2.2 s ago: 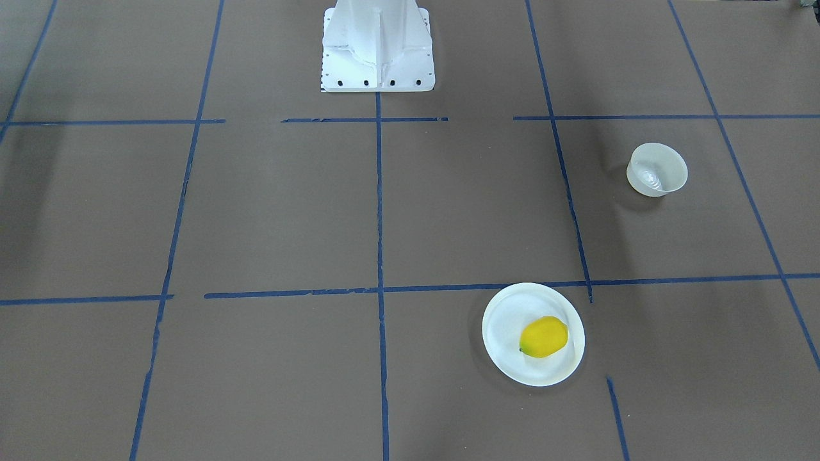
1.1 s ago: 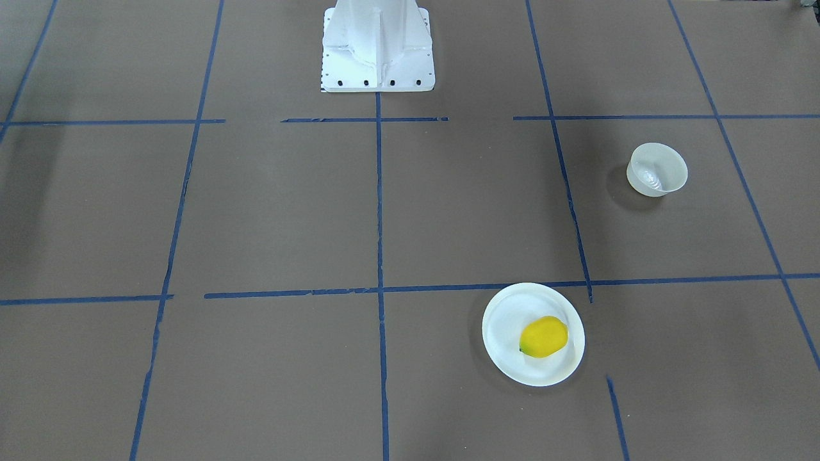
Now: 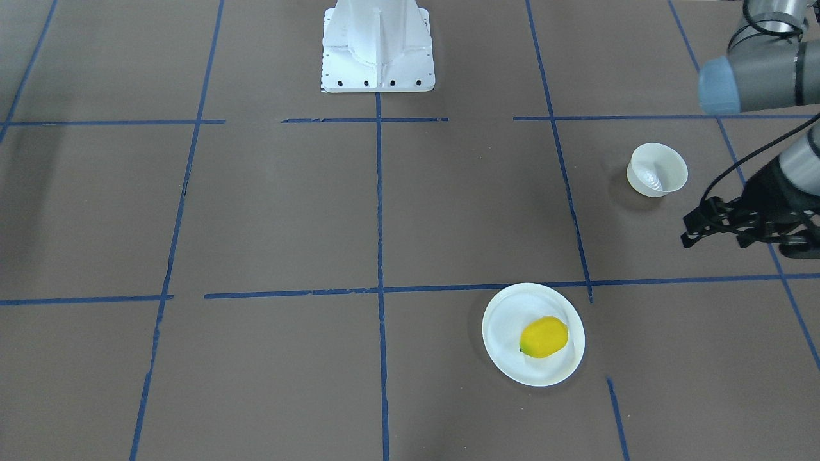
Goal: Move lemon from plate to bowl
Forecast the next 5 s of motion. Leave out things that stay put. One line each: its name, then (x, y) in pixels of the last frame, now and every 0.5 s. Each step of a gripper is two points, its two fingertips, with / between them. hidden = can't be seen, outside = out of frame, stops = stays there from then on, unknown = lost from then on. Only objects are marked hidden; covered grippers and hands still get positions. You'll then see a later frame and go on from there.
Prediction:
yellow lemon: (543, 337) (543, 337) (543, 337) (543, 337) (545, 338) (547, 340) (548, 341) (547, 341) (546, 340) (560, 328) (603, 296)
black two-finger gripper: (687, 241)/(743, 243) (631, 272)/(684, 279) (576, 304)/(626, 314) (523, 334)/(569, 348) (525, 335)/(569, 349) (527, 336)/(570, 349) (528, 336)/(570, 350) (527, 336)/(568, 350) (527, 335)/(566, 348) (542, 322)/(581, 334) (584, 290)/(624, 300)

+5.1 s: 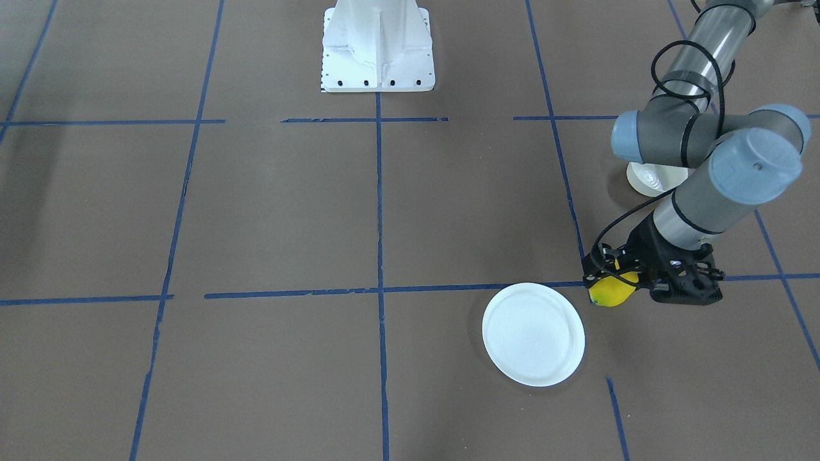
yellow lemon: (614, 288) (645, 234) (677, 180) (684, 160) (671, 164) (659, 169) stops
black two-finger gripper: (594, 282)/(634, 292) (626, 229)/(665, 237) (657, 177)/(697, 181) (665, 154)/(705, 157) (657, 151)/(698, 156) (648, 149)/(690, 155) (697, 155)/(736, 161) (754, 163)/(789, 169) (785, 168)/(819, 173) outside outside

